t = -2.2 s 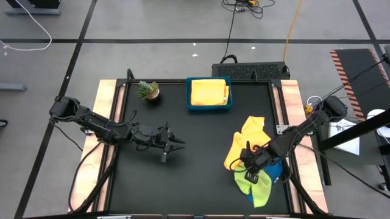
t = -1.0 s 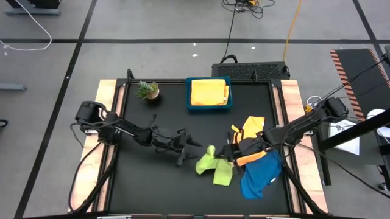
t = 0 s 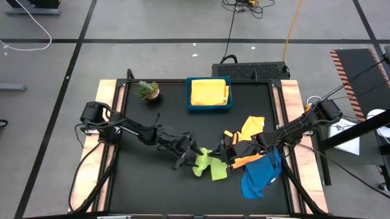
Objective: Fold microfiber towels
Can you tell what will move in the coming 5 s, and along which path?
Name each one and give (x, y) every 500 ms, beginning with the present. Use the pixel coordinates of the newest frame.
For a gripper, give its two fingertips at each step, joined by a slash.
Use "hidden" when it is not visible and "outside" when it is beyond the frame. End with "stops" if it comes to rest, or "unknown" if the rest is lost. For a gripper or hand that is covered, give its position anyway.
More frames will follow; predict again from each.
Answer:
lime green microfiber towel: (210, 164) (211, 163) (209, 161) (205, 159) (198, 158) (192, 156) (191, 154) (191, 153) (190, 152) (187, 165) (187, 174)
left gripper: (204, 155)/(199, 166) (202, 157)/(198, 167) (200, 161)/(197, 165) (194, 159)/(193, 161) (188, 153)/(187, 155) (186, 145)/(186, 147) (188, 140)/(187, 142) (187, 140)/(186, 142) (182, 142)/(181, 144) (165, 157)/(164, 159) (156, 162)/(155, 163)
right gripper: (207, 153)/(208, 155) (206, 151)/(207, 153) (206, 150)/(206, 152) (208, 149)/(209, 153) (211, 151)/(212, 157) (206, 162)/(209, 170) (200, 168)/(204, 175) (200, 167)/(201, 171) (200, 164)/(201, 166) (212, 173)/(213, 175) (214, 165)/(215, 167)

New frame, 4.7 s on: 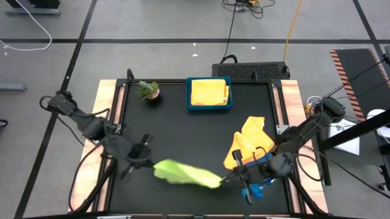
lime green microfiber towel: (186, 173) (188, 174) (190, 154) (189, 141) (189, 146) (189, 148) (189, 148) (190, 149) stops
left gripper: (156, 167)/(155, 168) (156, 158)/(155, 159) (164, 132)/(163, 133) (166, 124)/(165, 125) (165, 142)/(164, 144) (164, 147)/(163, 149) (163, 149)/(163, 151) (167, 146)/(166, 149) (171, 142)/(171, 147) (175, 138)/(175, 145) (181, 130)/(181, 138)
right gripper: (220, 181)/(221, 182) (210, 155)/(211, 157) (214, 132)/(214, 134) (213, 126)/(213, 128) (213, 141)/(213, 142) (214, 147)/(214, 149) (214, 152)/(214, 154) (214, 150)/(214, 153) (214, 145)/(214, 150) (214, 141)/(214, 147) (213, 137)/(211, 144)

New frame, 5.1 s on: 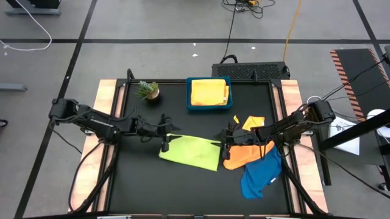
left gripper: (182, 129)/(182, 136) (183, 128)/(182, 135) (182, 128)/(182, 134) (182, 128)/(182, 134) (181, 127)/(182, 134) (183, 123)/(183, 130) (185, 123)/(184, 130) (185, 132)/(185, 139) (188, 139)/(188, 145) (183, 140)/(183, 142) (180, 141)/(180, 143)
right gripper: (213, 136)/(211, 143) (211, 134)/(210, 141) (211, 134)/(210, 141) (211, 135)/(210, 141) (211, 134)/(210, 141) (212, 133)/(211, 139) (212, 133)/(211, 139) (212, 134)/(211, 140) (216, 139)/(215, 145) (217, 137)/(217, 139) (217, 136)/(217, 138)

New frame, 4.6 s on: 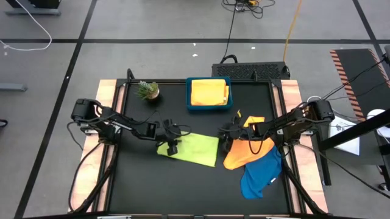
lime green microfiber towel: (190, 148) (190, 146) (190, 145) (189, 142) (188, 138) (188, 137) (188, 139) (188, 141) (186, 141) (185, 143) (186, 144)
left gripper: (182, 139)/(182, 141) (179, 142)/(179, 143) (177, 144)/(177, 146) (180, 144)/(180, 147) (185, 142)/(185, 148) (188, 144)/(187, 151) (187, 147)/(187, 155) (187, 150)/(187, 157) (187, 150)/(186, 157) (185, 152)/(185, 159) (185, 154)/(184, 160)
right gripper: (218, 136)/(218, 137) (217, 136)/(217, 138) (217, 137)/(217, 138) (216, 139)/(216, 141) (214, 143)/(215, 145) (214, 146)/(214, 149) (214, 150)/(214, 153) (214, 150)/(214, 155) (210, 150)/(210, 155) (203, 158)/(205, 163) (204, 160)/(205, 166)

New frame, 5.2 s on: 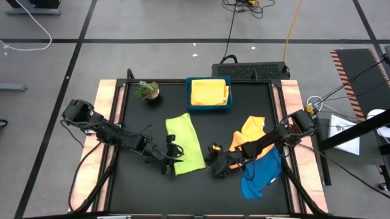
lime green microfiber towel: (186, 144) (186, 144) (186, 144) (184, 144) (182, 142) (181, 139) (181, 137) stops
left gripper: (185, 154)/(184, 161) (185, 154)/(184, 161) (185, 154)/(184, 161) (185, 154)/(184, 161) (183, 156)/(181, 163) (181, 158)/(180, 164) (178, 157)/(177, 163) (176, 154)/(175, 160) (177, 152)/(175, 158) (179, 154)/(177, 160) (179, 157)/(178, 160)
right gripper: (205, 159)/(206, 164) (205, 154)/(204, 162) (202, 157)/(201, 162) (199, 158)/(199, 164) (196, 159)/(196, 162) (192, 153)/(192, 154) (190, 145)/(191, 147) stops

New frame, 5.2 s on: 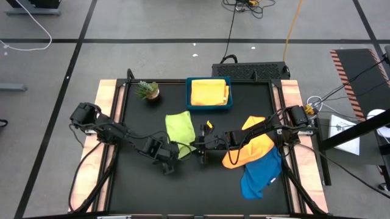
lime green microfiber towel: (181, 136) (179, 148) (180, 160) (178, 155) (175, 151) (173, 149) stops
left gripper: (179, 158)/(177, 160) (174, 168)/(173, 170) (170, 168)/(169, 170) (167, 148)/(167, 150) (165, 141)/(164, 143) (163, 139)/(162, 141) (161, 138)/(160, 140) (162, 137)/(161, 139) (164, 135)/(162, 139) (167, 141)/(166, 147) (171, 150)/(170, 157)
right gripper: (190, 143)/(190, 145) (193, 166)/(193, 168) (194, 164)/(194, 166) (189, 147)/(190, 148) (186, 138)/(186, 140) (186, 137)/(186, 140) (186, 136)/(186, 142) (187, 137)/(187, 143) (187, 137)/(187, 143) (187, 144)/(188, 151) (186, 153)/(188, 159)

